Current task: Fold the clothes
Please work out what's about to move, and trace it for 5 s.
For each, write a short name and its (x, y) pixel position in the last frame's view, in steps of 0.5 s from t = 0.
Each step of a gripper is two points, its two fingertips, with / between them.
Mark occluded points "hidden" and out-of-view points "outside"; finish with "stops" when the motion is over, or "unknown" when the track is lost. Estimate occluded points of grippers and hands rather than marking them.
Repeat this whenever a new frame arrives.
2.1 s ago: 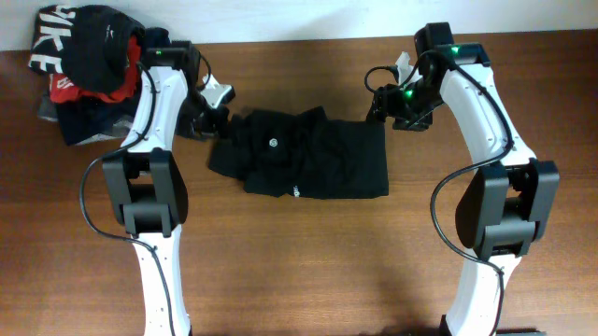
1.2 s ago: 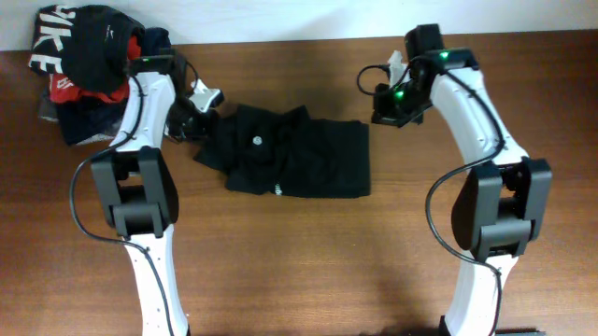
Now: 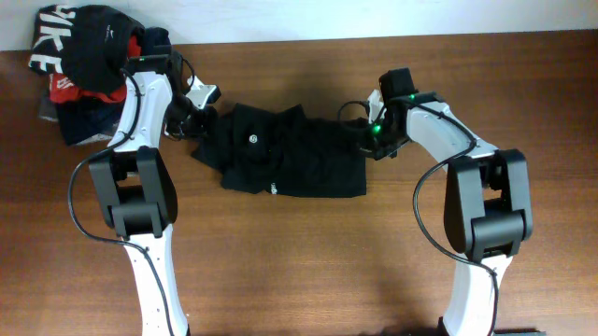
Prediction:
black garment: (281, 153) (289, 151) (299, 150) (317, 152) (323, 153) stops
robot's left gripper: (215, 141)/(215, 141) (216, 125)/(216, 125) (286, 111)/(286, 112) (345, 131)/(345, 131) (347, 129)/(347, 129) (359, 127)/(360, 128) (363, 92)/(399, 113) (193, 27)/(233, 18) (192, 37)/(232, 32) (192, 40)/(233, 35) (193, 42)/(233, 38)
robot's right gripper: (351, 151)/(352, 151) (350, 154)/(350, 154) (349, 154)/(349, 154) (349, 153)/(349, 153) (366, 143)/(366, 143) (415, 114)/(415, 114) (418, 119)/(418, 119) (357, 130)/(366, 132) (331, 144)/(340, 141) (358, 165)/(368, 166) (352, 147)/(361, 148)

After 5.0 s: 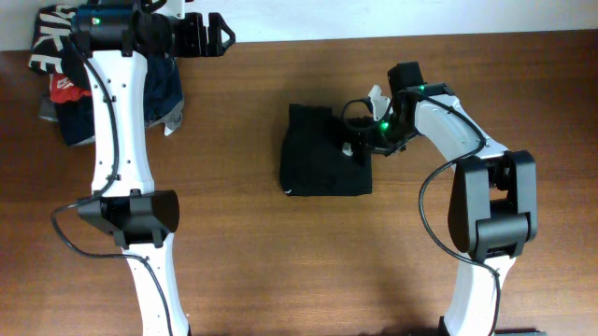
black garment: (326, 153) (336, 152) (346, 150) (349, 149) (349, 149) (352, 149) (362, 152) (370, 154) (369, 154) (371, 153) (382, 149)
robot's right gripper: (352, 147)/(361, 148) (383, 137)/(383, 137) (390, 142)/(411, 149) (382, 130)/(406, 126) (352, 146)/(368, 134) (357, 155)/(357, 155) (394, 176)/(394, 176) (390, 164)/(410, 168) (387, 112)/(408, 120) (385, 120)/(385, 120) (414, 130)/(415, 130)

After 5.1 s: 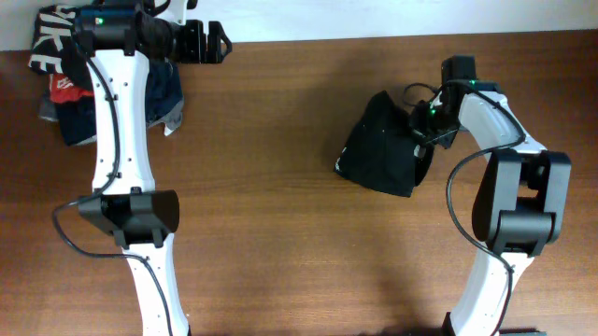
black garment: (385, 148) (387, 147) (387, 147) (387, 147) (388, 147) (356, 138) (327, 127) (301, 118) (298, 115) stops
robot's left gripper: (189, 49)/(230, 47) (195, 56)/(236, 54) (300, 67)/(338, 86) (377, 142)/(382, 147) (378, 149)/(380, 151) (340, 136)/(340, 136) (268, 110)/(273, 113) (286, 103)/(294, 116) (315, 131)/(320, 145) (316, 132)/(321, 150) (312, 130)/(320, 155)
robot's right gripper: (412, 135)/(415, 137) (432, 116)/(464, 133) (507, 100)/(538, 129) (527, 108)/(556, 140) (527, 109)/(555, 141) (527, 109)/(556, 141) (527, 109)/(556, 141) (527, 109)/(556, 141) (524, 108)/(554, 139) (517, 107)/(547, 136) (517, 107)/(547, 136)

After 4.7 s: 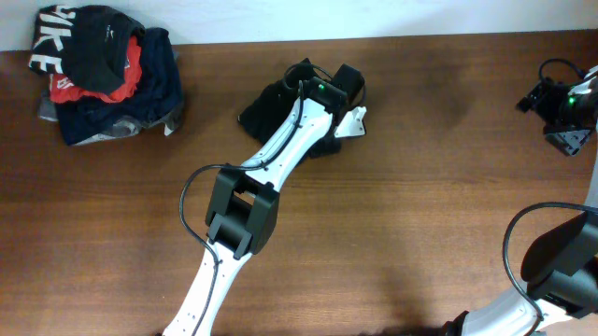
black garment: (294, 112) (292, 111) (285, 107) (264, 90) (229, 57) (126, 23) hidden (10, 14) (5, 20) (10, 28) (29, 34)
robot's left gripper: (314, 127)/(321, 151) (311, 132)/(319, 157) (305, 127)/(305, 128) (284, 104)/(285, 106) (218, 36)/(221, 38) outside outside outside outside outside outside
robot's right gripper: (517, 107)/(547, 136) (517, 106)/(547, 136) (517, 106)/(547, 136) (517, 106)/(547, 136) (517, 106)/(547, 136) (517, 111)/(549, 140) (516, 115)/(548, 145) (503, 118)/(536, 146) (497, 121)/(531, 148) (494, 128)/(529, 155) (494, 129)/(528, 156)

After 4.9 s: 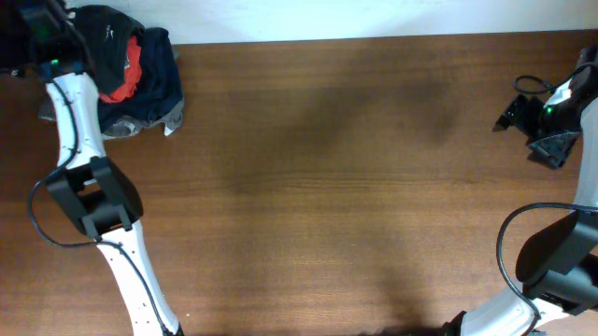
black garment: (23, 34) (62, 35) (70, 35) (70, 35) (71, 34) (80, 34) (86, 34) (88, 35) (93, 39) (95, 41) (97, 44)
robot's left gripper: outside (94, 5)/(140, 18) (153, 15)/(196, 24) outside (30, 22)/outside (81, 5)/(83, 4) (116, 17)/(116, 17) (119, 21)/(136, 13) (80, 8)/outside (29, 2)/outside (65, 52)/(100, 34)

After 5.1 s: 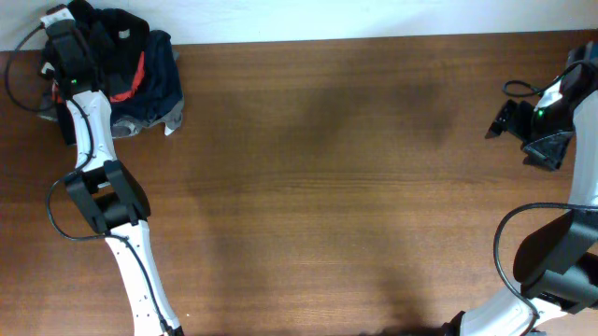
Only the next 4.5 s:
robot's left gripper: (65, 52)/(100, 34) (63, 47)/(101, 30) (43, 5)/outside (143, 11)/(187, 2) (167, 12)/(210, 6) stops
robot's right gripper: (487, 136)/(524, 160) (488, 134)/(525, 157) (494, 118)/(533, 137) (484, 54)/(538, 60) (481, 58)/(547, 54) (483, 60)/(549, 56) (479, 91)/(552, 74) (414, 193)/(464, 178) (411, 209)/(458, 199) (416, 207)/(464, 199)

